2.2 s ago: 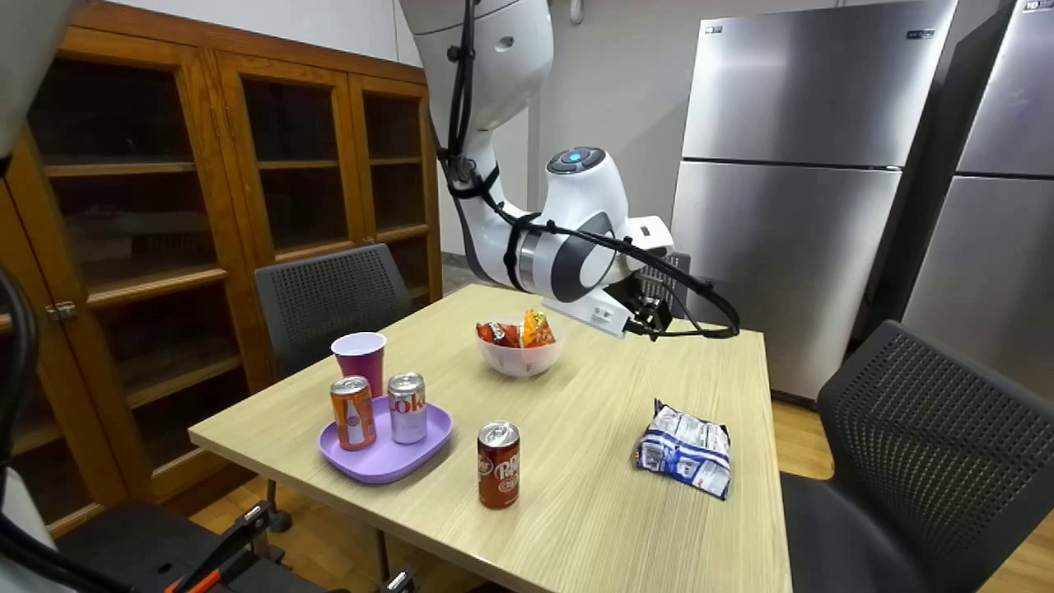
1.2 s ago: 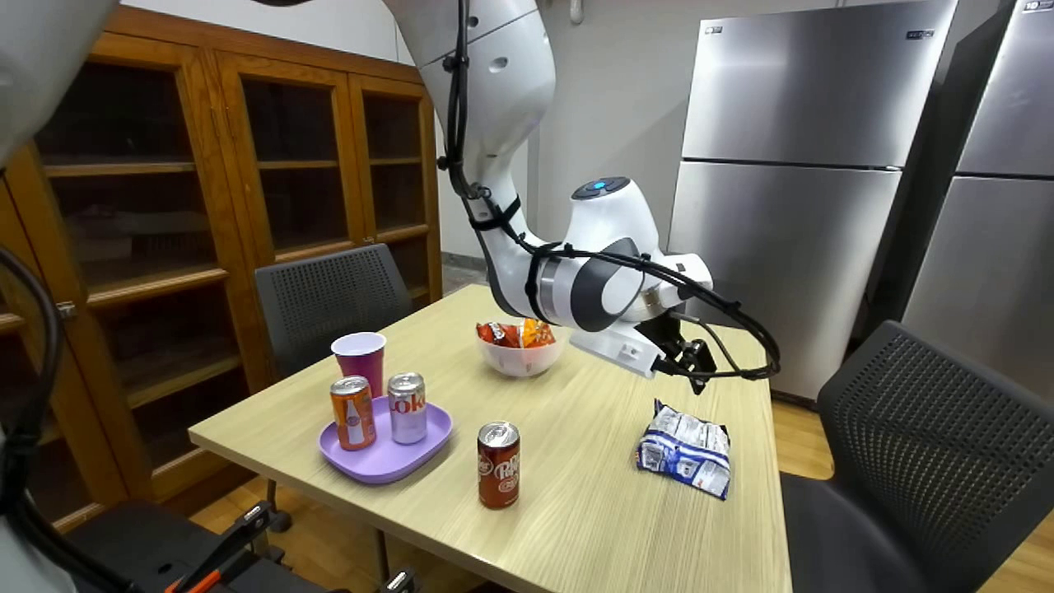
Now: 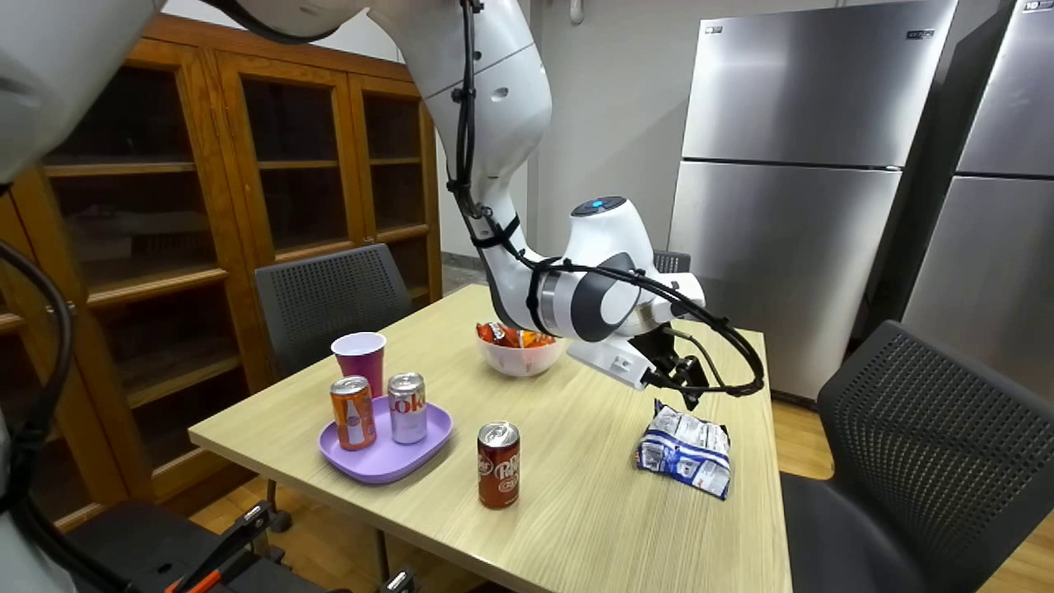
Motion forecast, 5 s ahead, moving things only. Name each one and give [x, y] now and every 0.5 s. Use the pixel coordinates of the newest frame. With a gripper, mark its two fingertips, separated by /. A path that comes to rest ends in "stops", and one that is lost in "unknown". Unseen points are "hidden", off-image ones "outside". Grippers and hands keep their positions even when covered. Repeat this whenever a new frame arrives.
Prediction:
gripper: [691, 406]/[645, 389] [687, 400]/[643, 383] [685, 409]/[644, 385] [703, 414]/[660, 390] [699, 408]/[655, 390] [694, 410]/[650, 395] [697, 411]/[652, 399] [698, 414]/[652, 404] [700, 416]/[653, 407] [693, 418]/[661, 412] [679, 416]/[675, 415]

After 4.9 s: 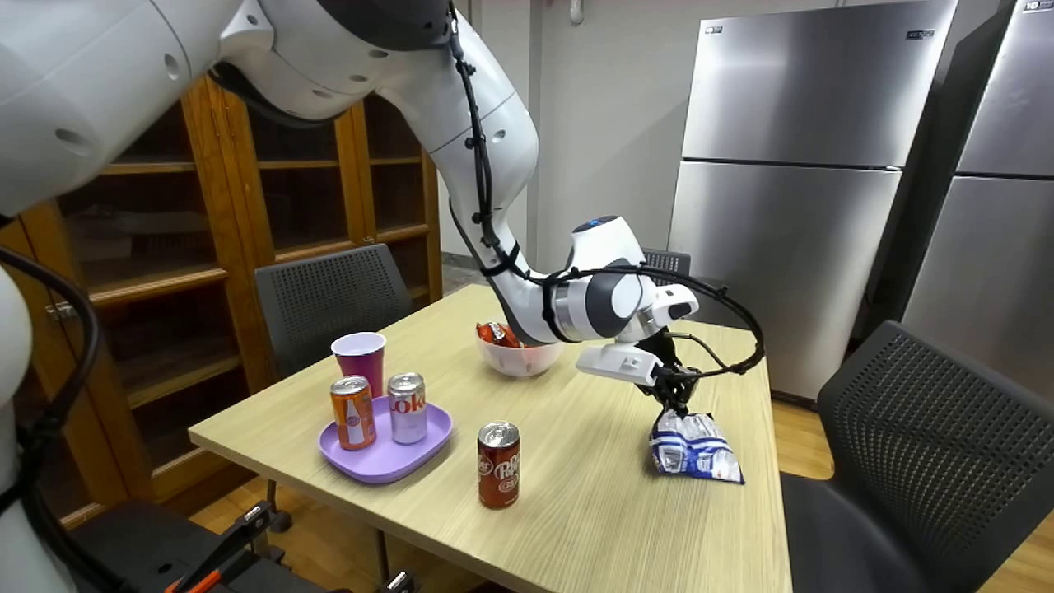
blue and white snack bag: [693, 448] [695, 447] [686, 438] [674, 404] [647, 369] [616, 335] [584, 303] [543, 287] [510, 279] [496, 281] [497, 293]
gripper: [683, 416]/[671, 414] [677, 417]/[677, 417] [674, 409]/[673, 409] [666, 374]/[665, 374] [650, 332]/[649, 332] [616, 300]/[615, 300] [579, 274]/[578, 274] [539, 259]/[539, 259] [503, 252]/[503, 252] [491, 254]/[490, 254] [493, 264]/[493, 264]

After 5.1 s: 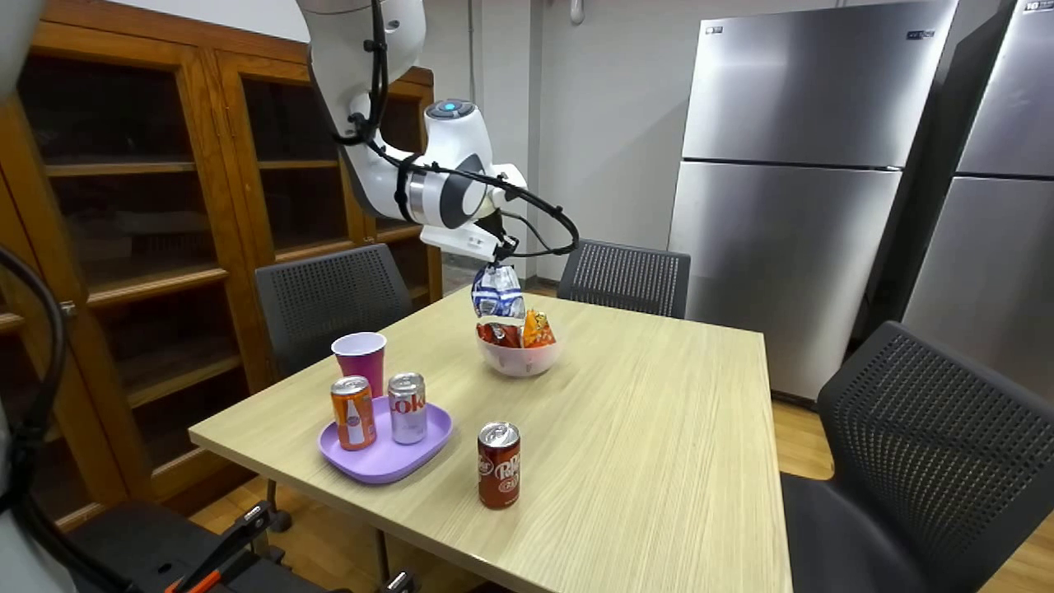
blue and white snack bag: [497, 295] [508, 306] [519, 318] stops
gripper: [494, 266]/[494, 266] [505, 281]/[504, 281] [519, 292]/[519, 292] [533, 295]/[517, 291] [541, 291]/[506, 283] [546, 278]/[510, 269] [554, 275]/[515, 265] [553, 280]/[512, 268] [552, 281]/[510, 269] [547, 292]/[506, 280] [533, 305]/[492, 291]

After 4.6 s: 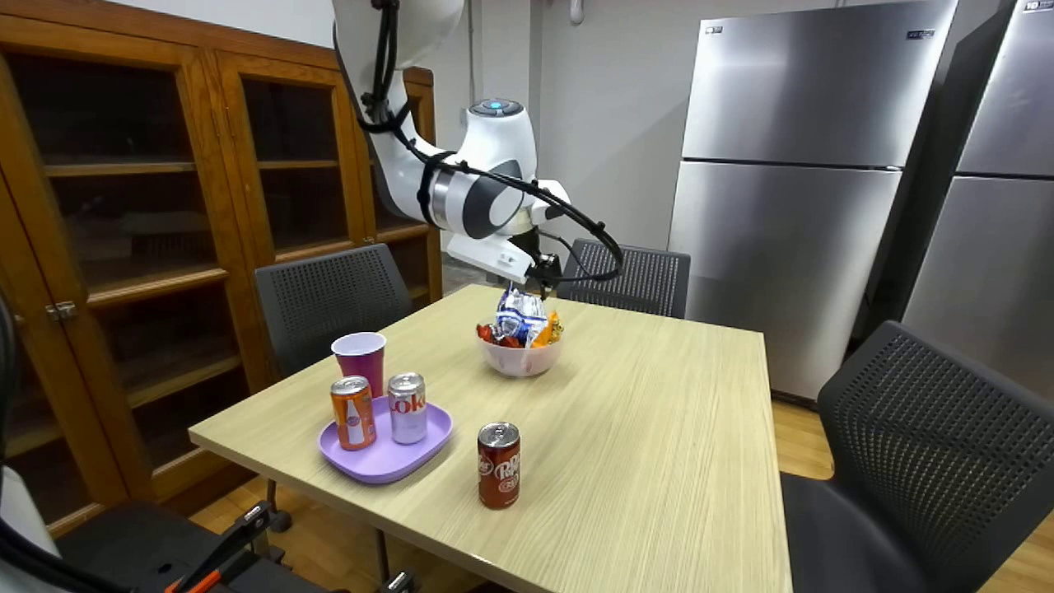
gripper: [544, 295]/[504, 282] [531, 307]/[490, 293] [526, 327]/[483, 312] [532, 350]/[486, 334] [552, 377]/[503, 359] [559, 407]/[507, 388] [543, 424]/[492, 404] [528, 439]/[479, 416] [520, 448]/[472, 424] [513, 455]/[468, 429] [517, 457]/[474, 430]

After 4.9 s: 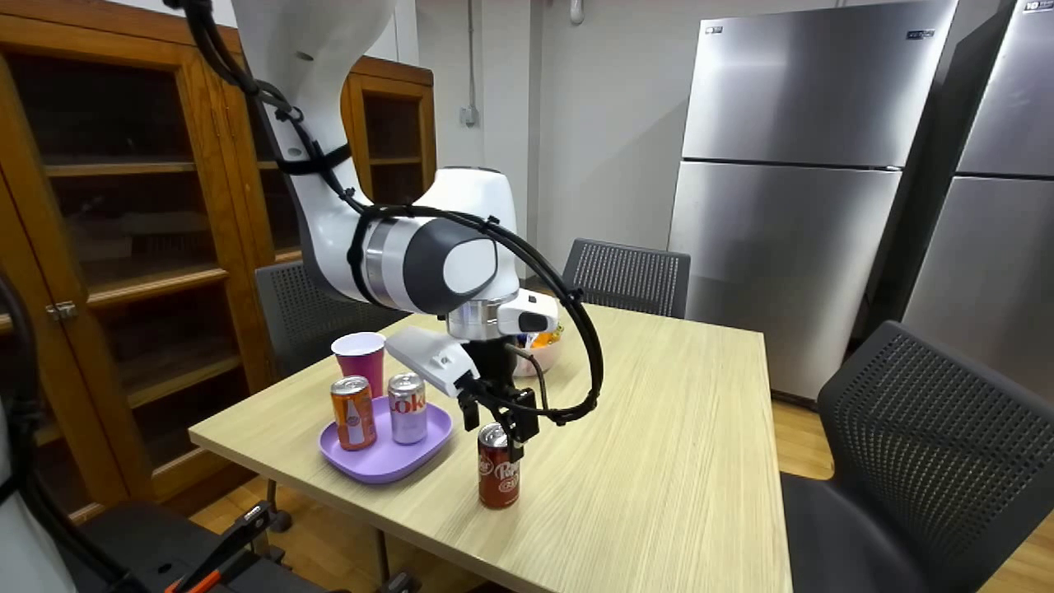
Dr Pepper can: [499, 464] [499, 464] [497, 464] [491, 461] [482, 457] [460, 447] [441, 432] [424, 409] [403, 405] [393, 417] [384, 429]
gripper: [515, 457]/[471, 430] [525, 457]/[482, 429] [519, 458]/[490, 440] [514, 454]/[485, 437] [503, 449]/[473, 434] [484, 442]/[452, 429] [461, 420]/[429, 408] [444, 393]/[412, 384] [415, 387]/[384, 378] [402, 396]/[371, 388] [396, 418]/[365, 408]

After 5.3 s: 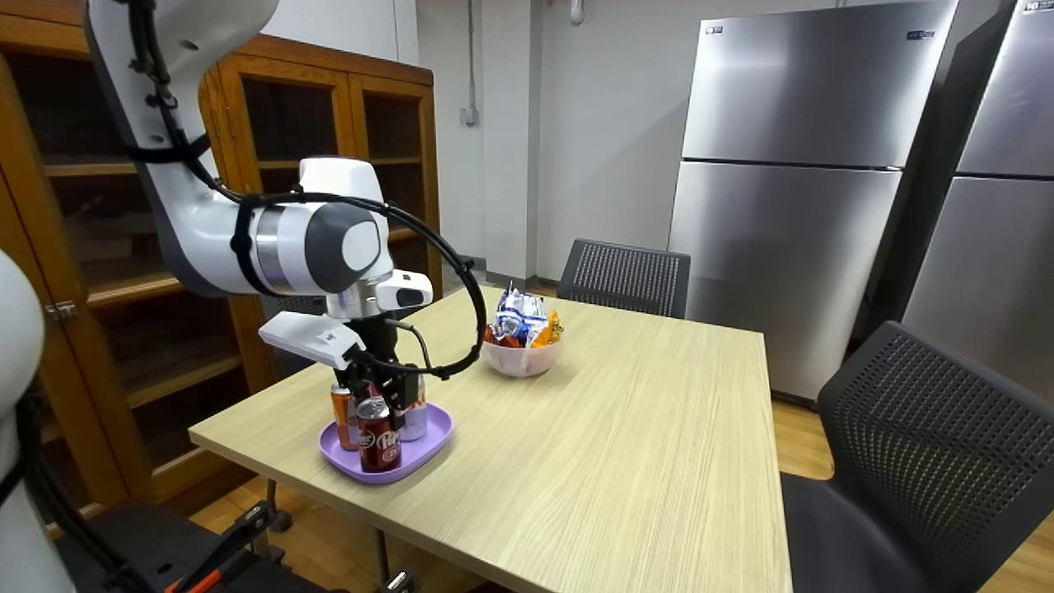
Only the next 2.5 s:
gripper: [397, 424]/[366, 414] [400, 425]/[367, 413] [409, 415]/[363, 400] [423, 391]/[377, 376] [443, 369]/[397, 353] [463, 349]/[418, 334]

